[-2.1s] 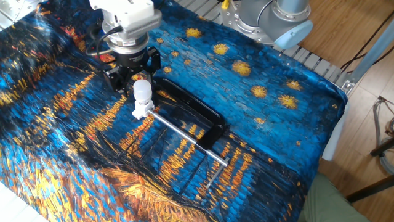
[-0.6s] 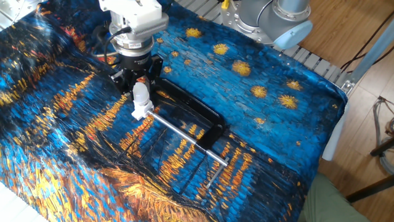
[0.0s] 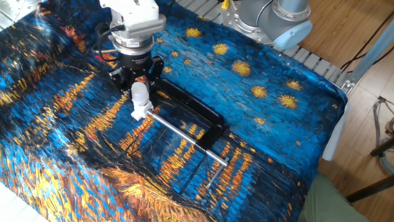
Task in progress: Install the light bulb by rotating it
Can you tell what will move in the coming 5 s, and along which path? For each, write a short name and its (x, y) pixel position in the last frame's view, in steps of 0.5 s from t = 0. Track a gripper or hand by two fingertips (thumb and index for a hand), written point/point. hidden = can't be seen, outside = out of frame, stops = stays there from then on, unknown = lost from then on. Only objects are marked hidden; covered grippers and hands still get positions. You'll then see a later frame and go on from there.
white light bulb: (140, 94) (141, 92) (141, 92) (136, 90) (135, 90) (136, 89) (138, 86) (140, 87) stops
white plug-in bulb socket: (142, 110) (144, 109) (145, 108) (141, 105) (140, 105) (140, 104) (142, 100) (144, 101) stops
black C-clamp with steel screw: (188, 125) (188, 124) (187, 126) (176, 128) (174, 128) (174, 127) (176, 123) (179, 123) stops
hand on the left: outside outside outside (198, 197)/(179, 187) (198, 197)/(179, 185) (199, 196)/(180, 184) (201, 191)/(185, 180) (205, 191)/(192, 179) (208, 191)/(195, 180) (210, 191)/(198, 181) (210, 191)/(198, 181)
gripper: (141, 94)/(140, 94) (143, 92)/(142, 93) (141, 91)/(140, 91) (136, 90)/(136, 90) (135, 90)/(135, 90) (138, 91)/(133, 89) (146, 87)/(131, 83) (151, 87)/(130, 83) (151, 84)/(129, 80) (153, 76)/(129, 76) (150, 77)/(125, 81)

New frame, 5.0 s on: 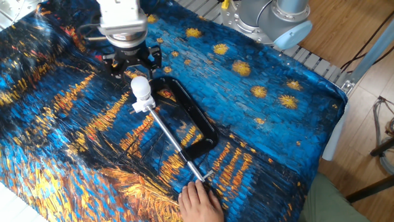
gripper: (150, 76)/(126, 81) (151, 80)/(127, 87) (151, 83)/(129, 90) (148, 86)/(131, 92) (148, 86)/(135, 90) (147, 86)/(134, 90) (146, 87)/(136, 89) (147, 88)/(138, 89) (145, 87)/(138, 87) (136, 92)/(133, 91) (136, 93)/(131, 91)

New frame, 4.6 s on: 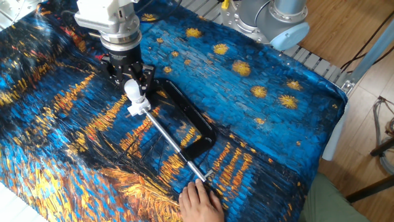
gripper: (136, 92)/(132, 92) (136, 93)/(131, 91) (140, 92)/(129, 89) (143, 88)/(128, 83) (148, 87)/(128, 82) (150, 86)/(130, 82) (149, 86)/(131, 83) (151, 84)/(126, 81) (148, 80)/(121, 82) (149, 76)/(122, 82) (150, 79)/(125, 89)

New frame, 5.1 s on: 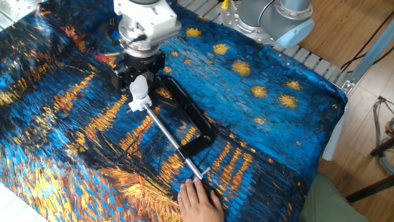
hand on the right: outside outside outside outside outside outside outside outside outside (265, 163)/(253, 145) (250, 178)/(242, 172)
gripper: (151, 80)/(127, 92) (147, 85)/(126, 100) (149, 86)/(128, 100) (145, 82)/(126, 96) (144, 81)/(125, 94) (146, 81)/(127, 93) (149, 80)/(132, 93) (149, 80)/(133, 92) (147, 82)/(133, 92) (144, 85)/(133, 91) (141, 85)/(132, 89)

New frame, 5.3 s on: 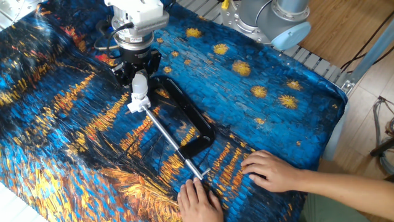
white light bulb: (140, 86) (139, 86) (137, 85) (133, 87) (130, 91) (129, 91) (132, 89) (139, 80) (139, 81) (138, 82) (137, 87)
white plug-in bulb socket: (139, 104) (139, 103) (137, 103) (134, 106) (131, 109) (130, 109) (134, 107) (149, 96) (149, 96) (149, 97) (148, 101)
black C-clamp with steel screw: (178, 121) (177, 123) (176, 123) (174, 123) (173, 124) (172, 125) (176, 122) (185, 117) (185, 117) (185, 117) (187, 119)
hand on the left: (210, 191)/(196, 178) (209, 191)/(193, 178) (209, 191)/(193, 178) (210, 191)/(194, 178) (211, 191)/(195, 179) (211, 191)/(195, 179) (211, 191)/(195, 179) (213, 191)/(196, 178) (211, 188)/(197, 177) (209, 182)/(198, 175) (213, 183)/(203, 175)
gripper: (140, 86)/(133, 89) (140, 86)/(135, 87) (140, 88)/(135, 89) (136, 88)/(131, 88) (135, 92)/(125, 92) (140, 89)/(129, 90) (149, 83)/(132, 86) (147, 74)/(120, 81) (144, 74)/(118, 80) (149, 64)/(129, 65) (151, 89)/(144, 88)

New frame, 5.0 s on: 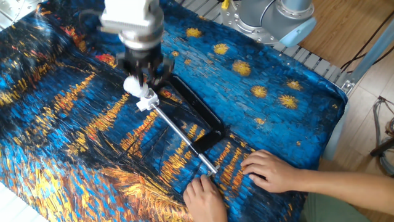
gripper: (152, 85)/(144, 84) (149, 102)/(141, 100) (157, 94)/(138, 92) (155, 83)/(135, 83) (152, 77)/(133, 77) (146, 75)/(127, 74) (140, 72)/(118, 69) (140, 70)/(117, 70) (144, 76)/(122, 78) (146, 80)/(124, 84) (145, 82)/(123, 87)

